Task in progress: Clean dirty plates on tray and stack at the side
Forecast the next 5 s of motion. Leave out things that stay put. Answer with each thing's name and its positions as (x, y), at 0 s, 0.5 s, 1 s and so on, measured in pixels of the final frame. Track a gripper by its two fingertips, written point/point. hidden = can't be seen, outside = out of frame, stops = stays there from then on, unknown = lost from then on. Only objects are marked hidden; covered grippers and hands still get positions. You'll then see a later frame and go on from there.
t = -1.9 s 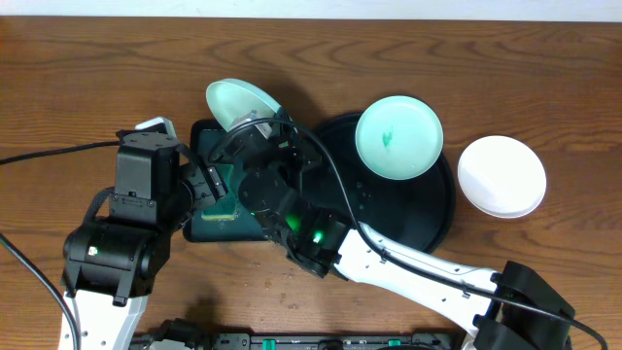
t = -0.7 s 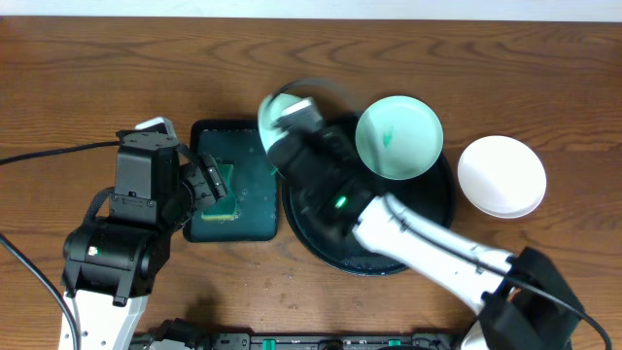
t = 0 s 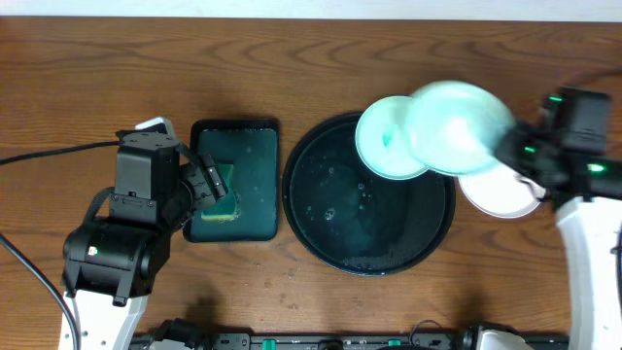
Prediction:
mint green plate: (459, 128) (509, 181) (502, 176) stops
mint green plate: (398, 137) (398, 137) (398, 137) (398, 137) (393, 146) (375, 173) (358, 201) stops
robot's left gripper: (169, 176)/(212, 163) (169, 176)/(212, 163) (169, 176)/(212, 163) (169, 176)/(212, 163) (169, 176)/(213, 163) (169, 176)/(212, 163) (169, 183)/(219, 168) (206, 195)/(239, 188) (207, 186)/(219, 182) (215, 188)/(217, 187) (208, 174)/(210, 173)
robot's right gripper: (514, 147)/(514, 147) (545, 192)/(556, 205) (472, 108)/(492, 112) (424, 120)/(450, 119) (437, 141)/(437, 141) (408, 184)/(408, 184) (401, 194)/(413, 195) (411, 178)/(427, 178) (410, 189)/(425, 188) (410, 185)/(422, 185) (415, 178)/(426, 178)

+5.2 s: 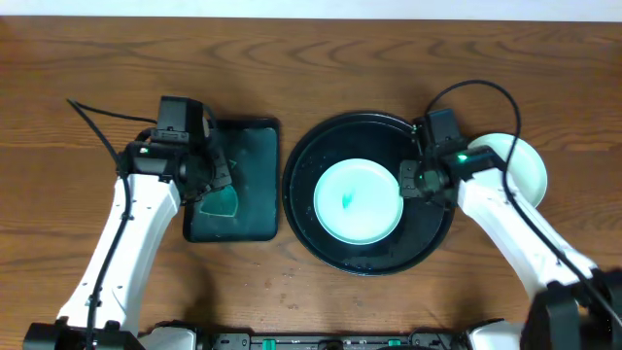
mint green plate: (358, 201) (355, 201) (355, 201) (352, 201) (350, 202) (350, 202) (349, 202) (343, 201) (341, 201) (342, 201) (342, 173)
green and yellow sponge: (219, 188) (286, 170) (344, 196) (330, 195) (330, 199) (337, 205) (345, 212) (319, 200) (268, 178) (233, 186) (221, 193)
robot's left gripper: (215, 176)/(218, 175) (281, 157)/(283, 158) (354, 190)/(356, 190) (316, 187)/(318, 188) (348, 181)/(350, 181) (376, 205)/(378, 205) (341, 207)/(343, 207) (299, 196)/(301, 196) (260, 163)/(262, 163) (213, 178)/(224, 175) (190, 176)/(228, 166)
robot's right gripper: (407, 182)/(421, 184) (390, 199)/(395, 199) (393, 199)/(393, 199) (392, 200)/(392, 200) (390, 202)/(390, 202) (390, 202)/(390, 202) (389, 202)/(389, 202) (384, 201)/(384, 201) (383, 202)/(383, 202) (386, 205)/(386, 205) (392, 188)/(392, 188)

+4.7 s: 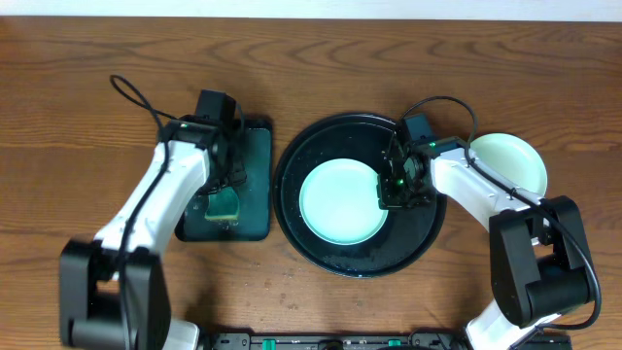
mint green plate: (343, 201) (341, 155) (297, 140) (254, 125) (233, 117) (230, 116) (231, 119) (237, 120) (242, 122) (269, 116) (414, 134)
robot's left gripper: (209, 181)/(232, 175) (179, 177)/(221, 165) stops
robot's right gripper: (386, 205)/(386, 205) (382, 141)/(382, 141) (296, 118)/(296, 118) (284, 114)/(284, 114) (284, 105)/(284, 105) (272, 104)/(272, 104) (270, 105)/(270, 105) (272, 104)/(272, 104) (279, 107)/(279, 107) (322, 99)/(322, 99) (537, 136)/(537, 136)

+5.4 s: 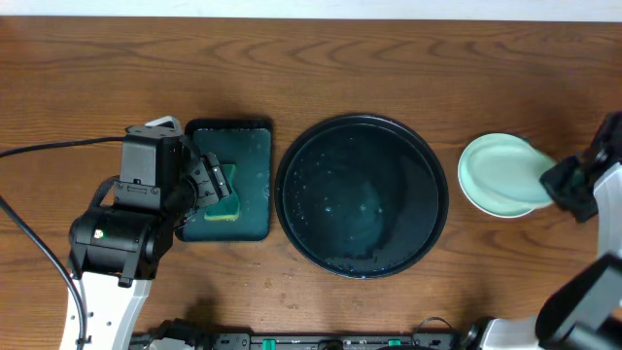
robot's left gripper: (176, 178)/(218, 166) (176, 178)/(218, 166) (176, 178)/(218, 166) (175, 178)/(218, 166) (175, 178)/(218, 166) (175, 178)/(218, 166) (175, 178)/(218, 166) (175, 179)/(218, 166) (157, 173)/(201, 165) (166, 195)/(208, 194) (177, 199)/(216, 198)
robot's right gripper: (556, 199)/(556, 199) (519, 147)/(533, 157) (417, 202)/(463, 195) (434, 227)/(487, 219) (429, 212)/(482, 196) (423, 208)/(471, 195) stops

